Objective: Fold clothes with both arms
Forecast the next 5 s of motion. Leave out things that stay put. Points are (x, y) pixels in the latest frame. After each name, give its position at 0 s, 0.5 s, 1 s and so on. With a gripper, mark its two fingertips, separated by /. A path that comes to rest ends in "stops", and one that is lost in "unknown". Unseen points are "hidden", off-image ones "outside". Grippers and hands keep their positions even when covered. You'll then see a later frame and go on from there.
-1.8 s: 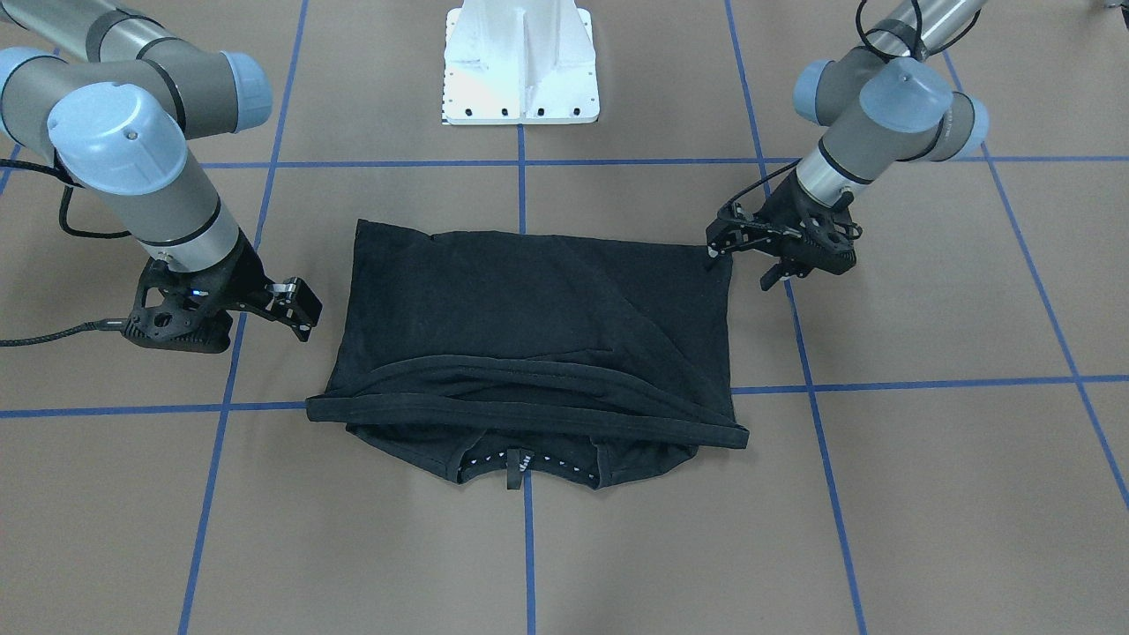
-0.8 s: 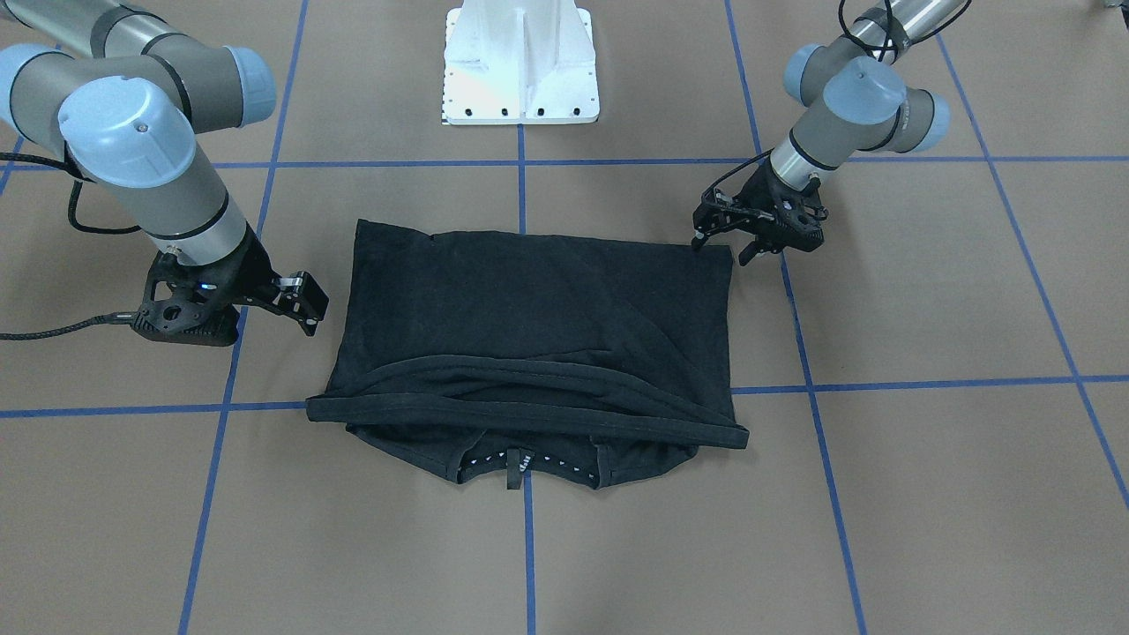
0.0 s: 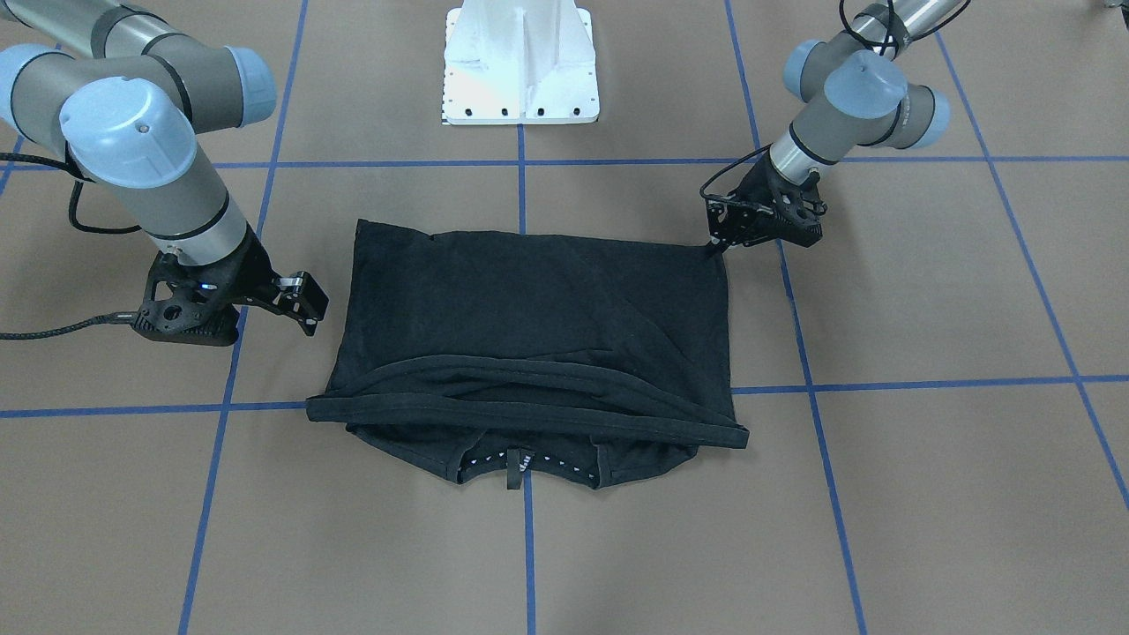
black T-shirt: (534, 349) (557, 349) (607, 380) (661, 415) (680, 428) stops
robot's left gripper: (711, 256)/(709, 255) (741, 268)/(739, 268) (837, 372)/(834, 371) (875, 513)/(872, 512) (892, 556)/(863, 546) (948, 518)/(877, 485) (955, 488)/(885, 457) stops
robot's right gripper: (311, 330)/(239, 324) (326, 316)/(255, 313) (340, 305)/(270, 303) (345, 301)/(275, 300) (352, 300)/(282, 299) (395, 297)/(329, 291) (488, 325)/(429, 314) (524, 312)/(471, 299) (532, 302)/(489, 292) (531, 303)/(501, 296) (531, 302)/(505, 297)

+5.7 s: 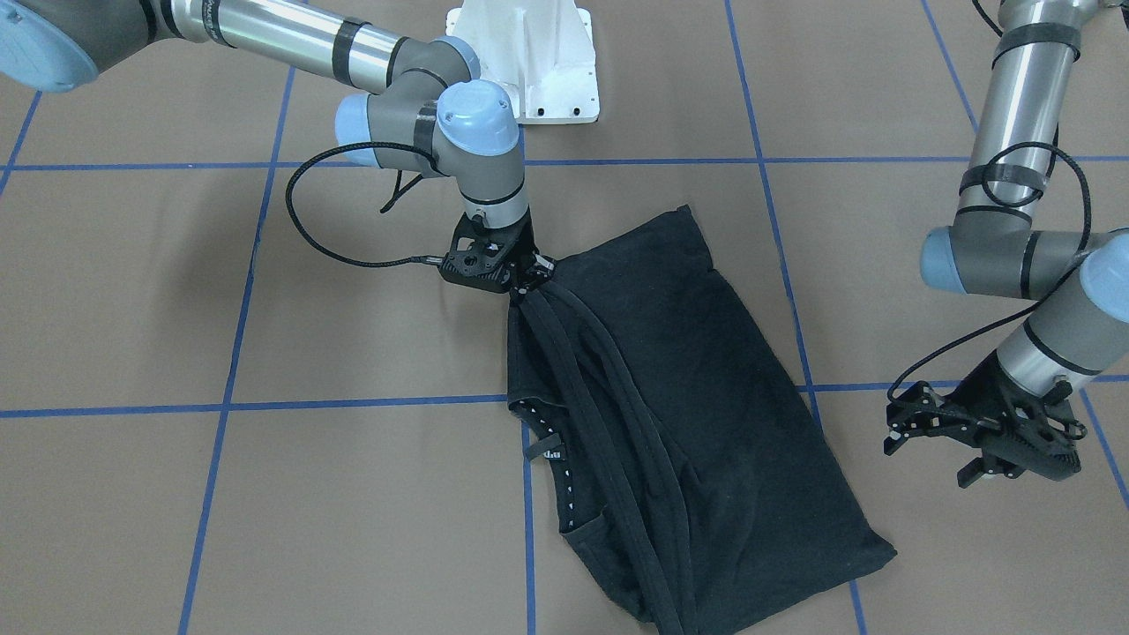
black T-shirt: (681, 429) (681, 429) (681, 429) (681, 429) (681, 429) (681, 429) (678, 426) (664, 409) (650, 393) (642, 383) (642, 383)
robot's right gripper: (518, 300)/(518, 300) (515, 304)/(513, 304) (532, 310)/(494, 303) (541, 307)/(488, 297) (536, 308)/(494, 301) (534, 309)/(501, 303) (522, 307)/(520, 307) (526, 283)/(524, 283) (522, 231)/(520, 230) (532, 238)/(506, 235) (564, 233)/(505, 239)

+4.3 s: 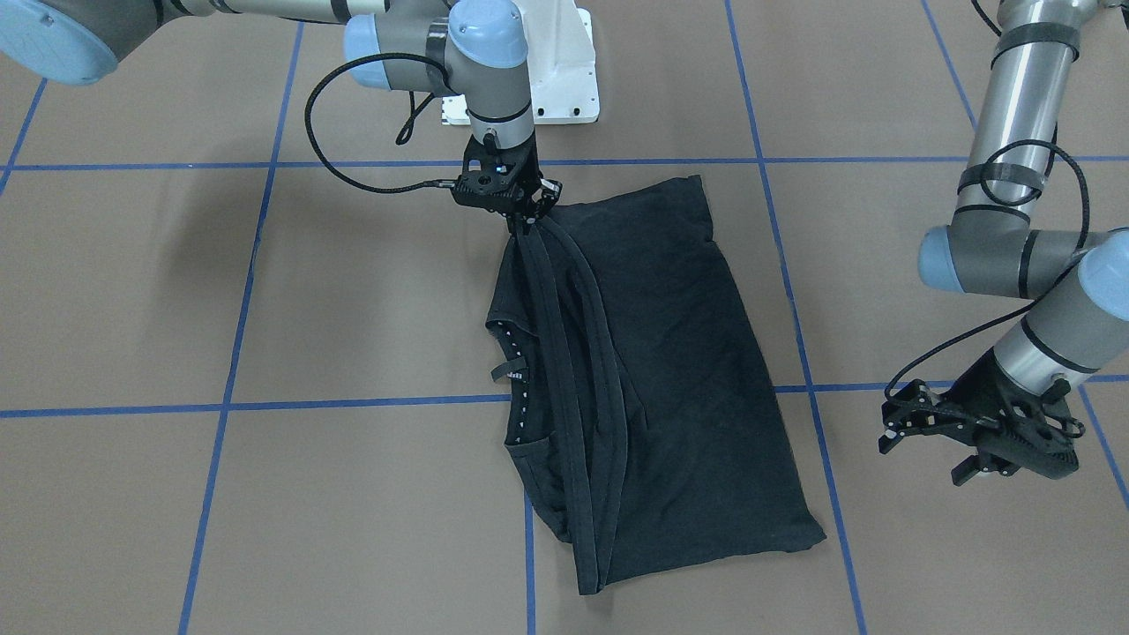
black T-shirt: (642, 383) (642, 383) (642, 383) (642, 383) (642, 383) (642, 383) (642, 383) (634, 376) (626, 369) (619, 364) (615, 362)
robot's right gripper: (522, 231)/(517, 231) (553, 236)/(501, 236) (572, 226)/(519, 235) (589, 232)/(550, 241) (572, 249)/(557, 253) (568, 251)/(561, 253) (569, 249)/(565, 250) (566, 253)/(566, 253) (517, 264)/(517, 264) (482, 229)/(482, 229) (499, 226)/(460, 229)

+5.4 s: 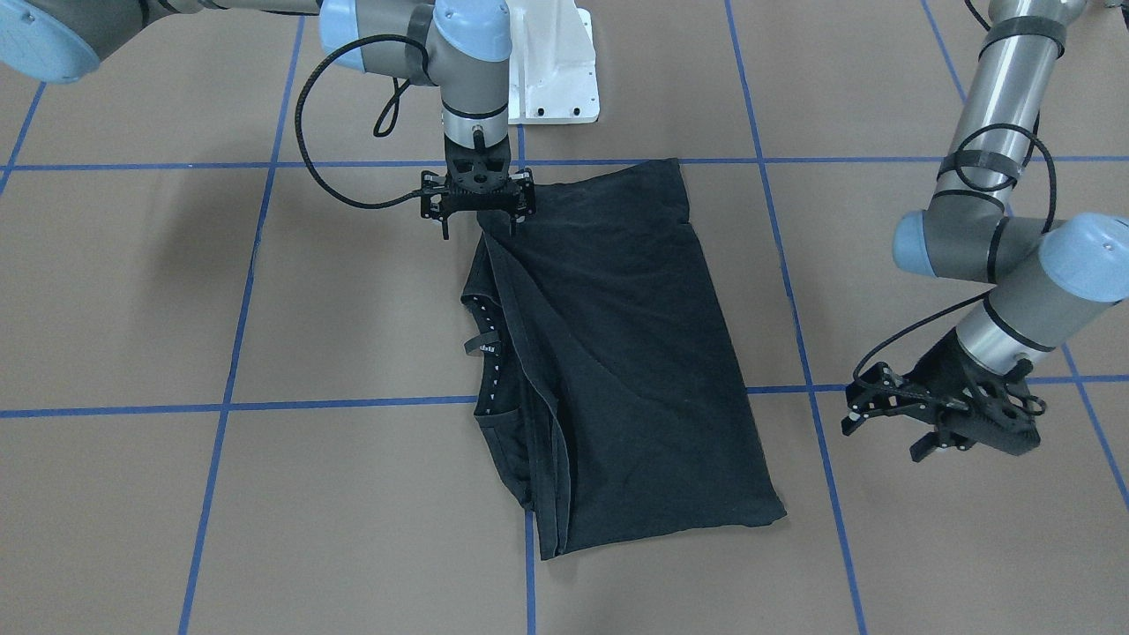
robot's left gripper: (908, 454)/(845, 429) (821, 335)/(769, 315) (743, 239)/(699, 226) (702, 190)/(666, 187) (683, 176)/(651, 178) (673, 182)/(655, 183) (667, 179)/(654, 179) (659, 177)/(658, 177) stops
robot's right gripper: (508, 234)/(448, 237) (484, 227)/(425, 226) (479, 223)/(422, 217) (480, 221)/(423, 215) (481, 221)/(424, 215) (482, 221)/(425, 214) (482, 221)/(425, 215) (493, 236)/(438, 229) (517, 261)/(466, 254) (513, 261)/(468, 254) (505, 260)/(474, 255)

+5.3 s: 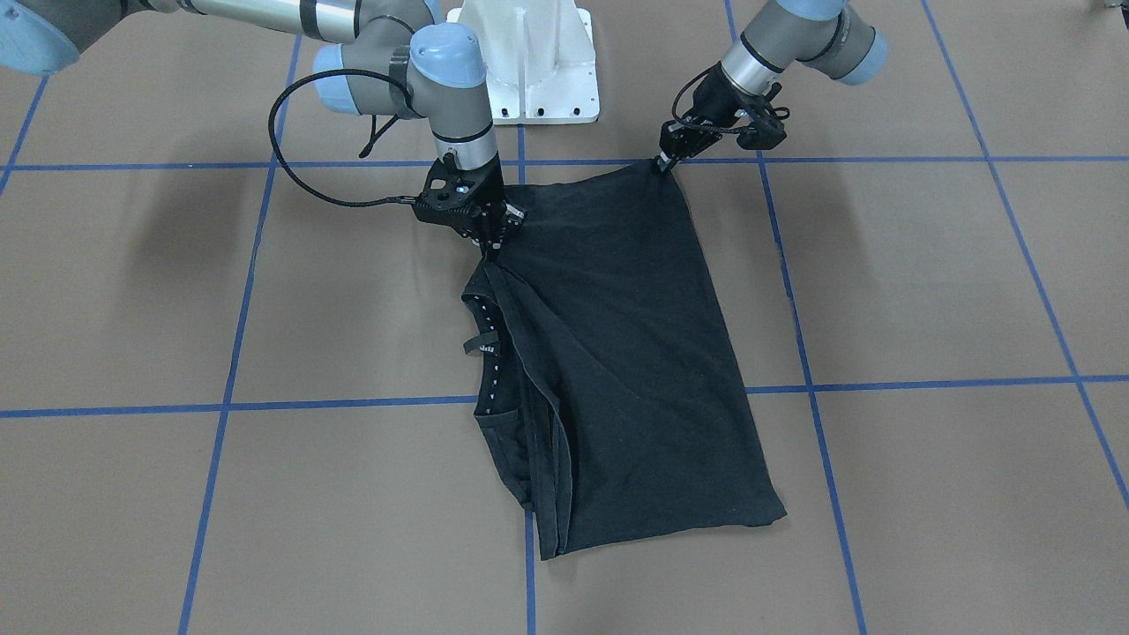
black T-shirt: (612, 360) (588, 326) (564, 292) (539, 258) (535, 251) (533, 272) (532, 298) (532, 321) (537, 338) (541, 355) (539, 360)
robot's left gripper: (657, 175)/(656, 175) (654, 172)/(654, 172) (636, 137)/(635, 137) (613, 83)/(612, 82) (620, 77)/(619, 77) (619, 105)/(618, 104) (611, 155)/(611, 155) (629, 235)/(628, 235) (642, 303)/(641, 303) (662, 356)/(661, 356) (673, 374)/(654, 375)
robot's right gripper: (498, 259)/(483, 257) (490, 250)/(488, 250) (464, 199)/(463, 199) (446, 140)/(444, 140) (424, 147)/(422, 147) (411, 171)/(409, 171) (429, 219)/(428, 219) (434, 271)/(432, 271) (446, 323)/(444, 323) (439, 357)/(437, 356) (438, 384)/(436, 383)

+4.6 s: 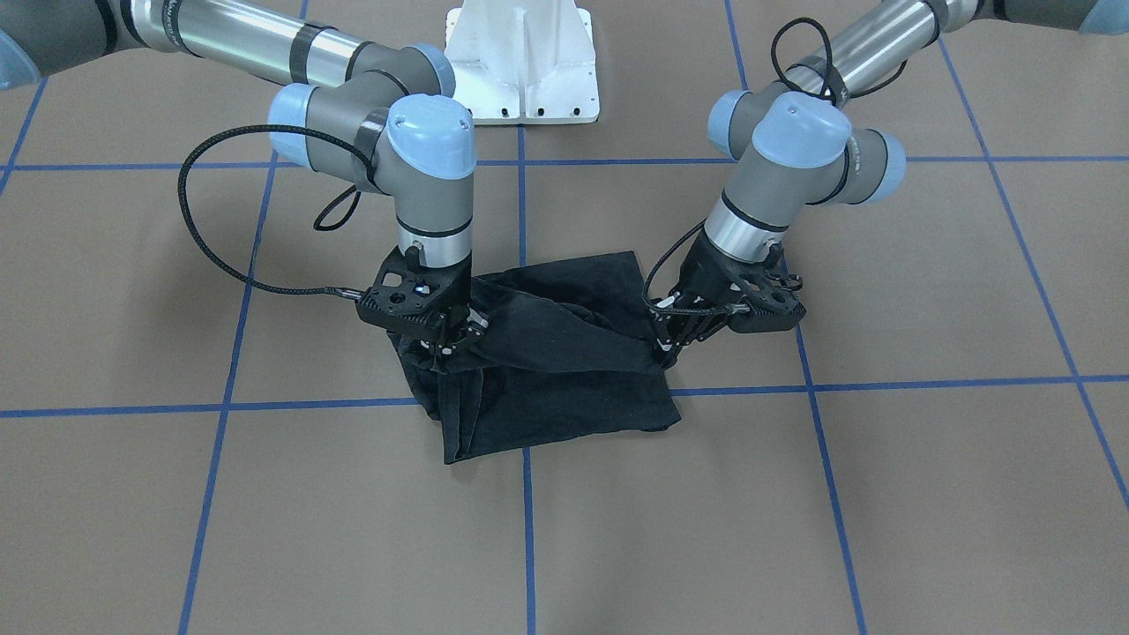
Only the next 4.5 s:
black T-shirt: (542, 358) (539, 360) (536, 362) (533, 363) (533, 363) (533, 363) (528, 374) (519, 399) (509, 423) (503, 437)
robot's left gripper: (663, 361)/(662, 361) (678, 375)/(651, 376) (714, 363)/(654, 358) (728, 349)/(669, 341) (728, 347)/(669, 339) (727, 345)/(667, 336) (724, 338)/(665, 328) (727, 330)/(667, 319) stops
robot's right gripper: (440, 361)/(438, 361) (437, 389)/(433, 388) (462, 390)/(410, 375) (524, 308)/(459, 294) (546, 292)/(516, 285) (543, 328)/(543, 328) (513, 393)/(513, 393) (476, 468)/(476, 468) (468, 487)/(468, 487) (452, 494)/(451, 494)

